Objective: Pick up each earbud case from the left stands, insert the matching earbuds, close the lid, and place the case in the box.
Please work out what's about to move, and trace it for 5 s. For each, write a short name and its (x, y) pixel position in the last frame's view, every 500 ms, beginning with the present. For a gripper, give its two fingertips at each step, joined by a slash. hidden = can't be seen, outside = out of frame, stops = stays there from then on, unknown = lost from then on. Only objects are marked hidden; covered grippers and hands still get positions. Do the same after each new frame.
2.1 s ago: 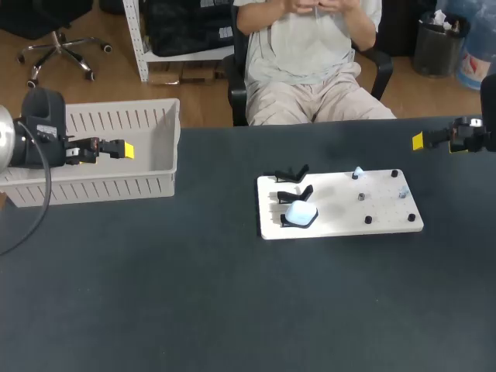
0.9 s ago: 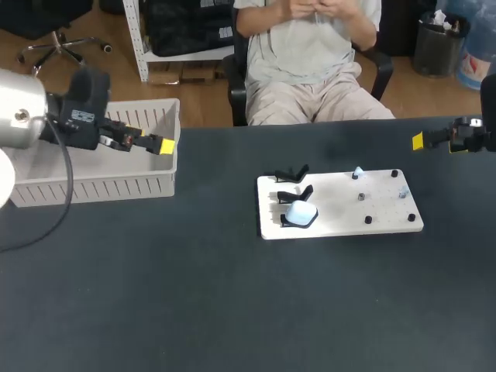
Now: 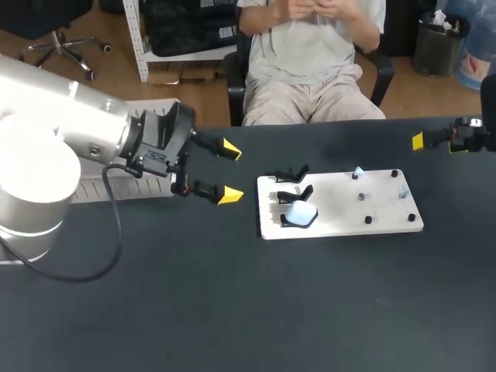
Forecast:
light blue earbud case: (301, 213) (301, 213) (301, 213) (301, 213) (301, 213) (301, 213) (301, 213) (301, 213) (301, 213) (301, 211) (298, 182)
robot's left gripper: (239, 156)/(240, 194) (261, 176)/(260, 212) (271, 193)/(271, 217) (279, 200)/(278, 220) (289, 202)/(287, 223) (294, 204)/(294, 222) (297, 205)/(297, 221) (298, 207)/(298, 222) (301, 210)/(301, 223) (301, 212)/(302, 220) (297, 182)/(297, 191)

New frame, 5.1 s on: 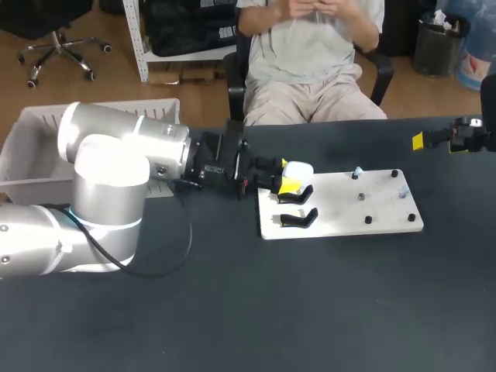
light blue earbud case: (298, 175) (297, 163) (297, 164) (301, 163) (308, 164) stops
robot's left gripper: (299, 175)/(299, 183) (298, 162)/(299, 171) (298, 162)/(299, 171) (305, 161)/(305, 171) (313, 163)/(313, 172) stops
robot's right gripper: (417, 145)/(451, 148) (417, 145)/(451, 148) (417, 145)/(451, 148) (413, 142)/(447, 142) (396, 154)/(428, 148) (359, 167)/(391, 155) (337, 176)/(371, 162) (320, 173)/(354, 157) (314, 172)/(349, 157) (316, 168)/(351, 155) (318, 152)/(353, 140)

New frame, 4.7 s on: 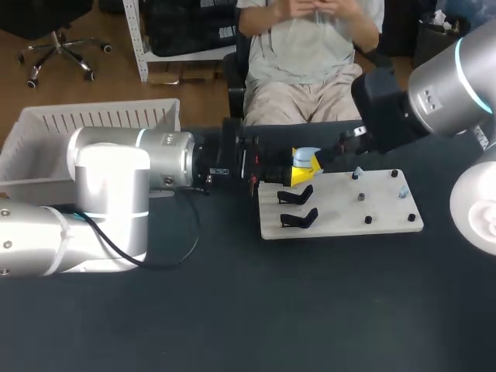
robot's right gripper: (317, 166)/(352, 153) (327, 143)/(362, 129) (392, 165)/(431, 142) (392, 193)/(431, 171) (390, 199)/(427, 182) (398, 198)/(417, 189) (398, 199)/(417, 190) (400, 198)/(416, 190) (400, 197)/(415, 190) (402, 196)/(414, 191) (405, 195)/(412, 192)

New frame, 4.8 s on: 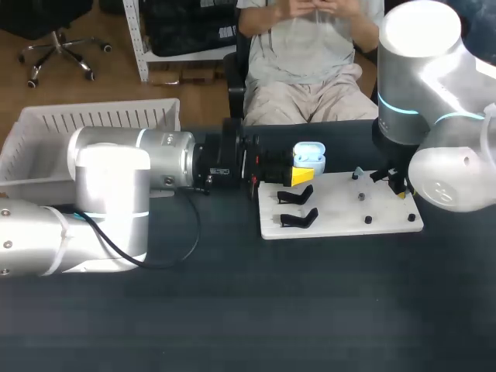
light blue earbud: (405, 191) (395, 169) (385, 148) (375, 126) (366, 129) (357, 133) (347, 133) (338, 134) (333, 144) (329, 145) (322, 145)
robot's right gripper: (405, 195)/(412, 192) (405, 192)/(412, 188) (409, 175)/(417, 172) (369, 130)/(378, 126) (365, 124)/(373, 120) (354, 135)/(364, 134) (349, 136)/(360, 136) (337, 135)/(347, 137) (330, 143)/(340, 145) (326, 147)/(336, 149) (321, 147)/(330, 149)

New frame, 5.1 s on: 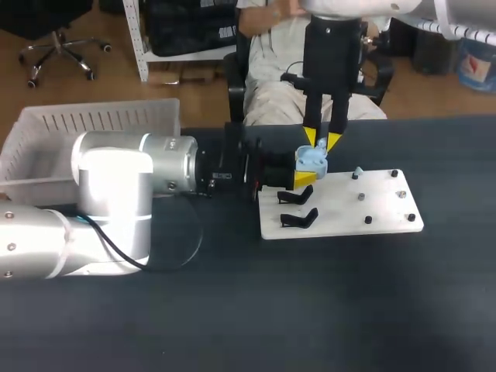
light blue earbud: (322, 146) (322, 147) (321, 151) (320, 152) (320, 153) (320, 155) (319, 157) (319, 159) stops
robot's right gripper: (320, 147)/(330, 149) (321, 149)/(330, 151) (320, 153)/(329, 155) (319, 154)/(329, 156) (319, 155)/(328, 156) (319, 157)/(328, 159) (319, 158)/(328, 160) (319, 159)/(328, 160) (312, 159)/(329, 162) (321, 131)/(341, 136) (353, 105)/(380, 108)

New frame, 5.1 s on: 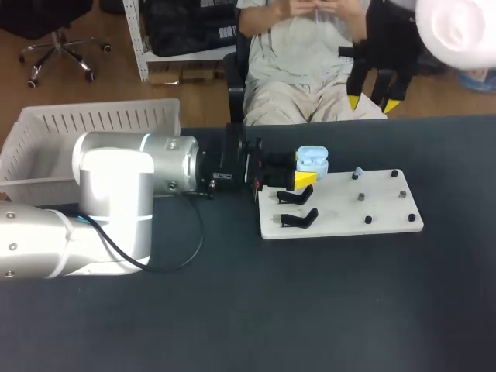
robot's right gripper: (358, 108)/(383, 111) (363, 137)/(387, 140) (353, 159)/(376, 162) (356, 170)/(378, 172) (354, 168)/(374, 170) (355, 172)/(373, 173) (356, 173)/(371, 173) (357, 175)/(370, 175) (358, 176)/(367, 177) (358, 177)/(365, 177) (360, 171)/(367, 171)

